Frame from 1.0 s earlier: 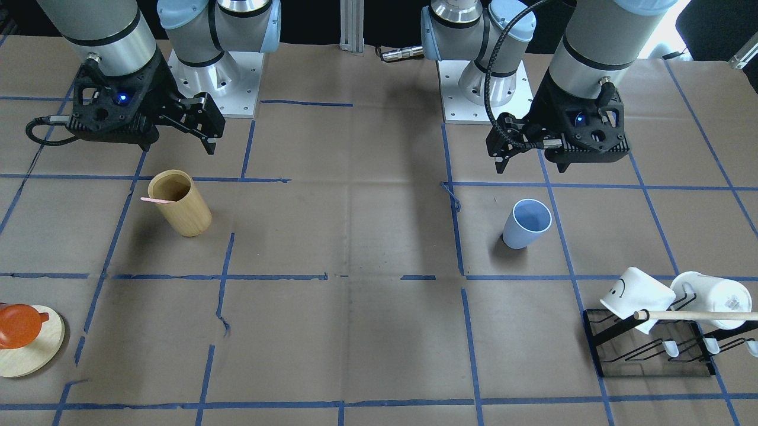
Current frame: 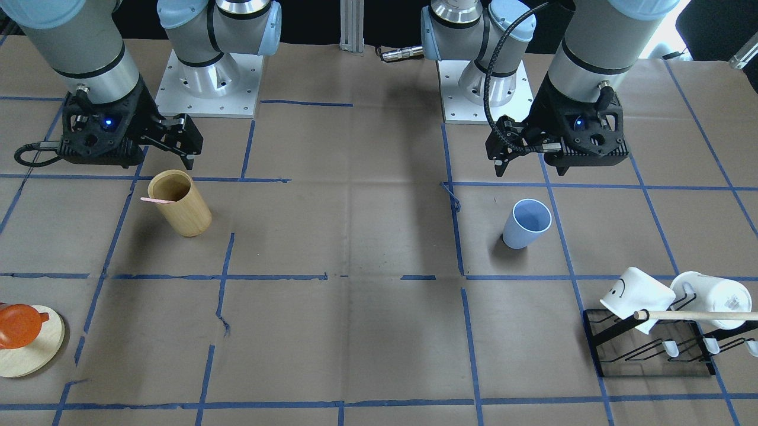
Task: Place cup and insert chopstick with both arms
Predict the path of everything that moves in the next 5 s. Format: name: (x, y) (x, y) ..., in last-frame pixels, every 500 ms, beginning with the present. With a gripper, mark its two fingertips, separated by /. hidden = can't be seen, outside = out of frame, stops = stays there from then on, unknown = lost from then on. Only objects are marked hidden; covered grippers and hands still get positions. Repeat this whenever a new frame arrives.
light blue cup: (526, 224) (526, 224) (526, 224) (525, 224) (524, 224) (512, 228) (500, 234) (469, 241) (419, 251) (390, 255) (368, 258)
pink chopstick: (163, 201) (163, 201) (163, 201) (163, 201) (163, 201) (164, 186) (165, 168) (171, 161) (182, 166) (187, 167) (189, 167)
robot's left gripper: (559, 169)/(503, 170) (566, 171)/(511, 173) (557, 194)/(510, 199) (528, 215)/(487, 219) (514, 213)/(483, 216) (503, 217)/(497, 218) (499, 220)/(496, 220) (451, 239)/(448, 239) (387, 247)/(385, 248) (351, 245)/(348, 245) (343, 252)/(340, 252)
robot's right gripper: (173, 174)/(114, 173) (151, 192)/(96, 192) (165, 206)/(114, 205) (167, 210)/(128, 211) (147, 213)/(143, 213) (127, 202)/(123, 203) (113, 174)/(108, 174) (154, 181)/(149, 181) (164, 185)/(159, 185) (166, 187)/(161, 187) (170, 187)/(166, 187)

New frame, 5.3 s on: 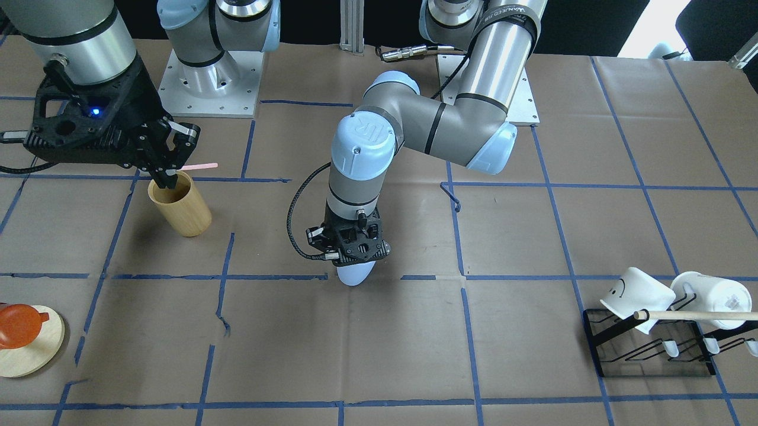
pink chopstick: (191, 167) (204, 179) (217, 190) hidden hidden hidden hidden hidden (345, 271) stops
robot's left gripper: (346, 255)/(335, 257) (368, 242)/(321, 249) (415, 215)/(364, 224) (488, 196)/(434, 199) (510, 189)/(456, 189) (515, 183)/(460, 184) stops
robot's right gripper: (172, 187)/(167, 187) (171, 187)/(167, 187) (182, 197)/(177, 197) (275, 260)/(270, 260) (341, 291)/(337, 291) (341, 293)/(337, 293) (342, 285)/(337, 284) (361, 273)/(306, 268) (264, 198)/(195, 193) (201, 153)/(136, 148) (205, 158)/(143, 151)

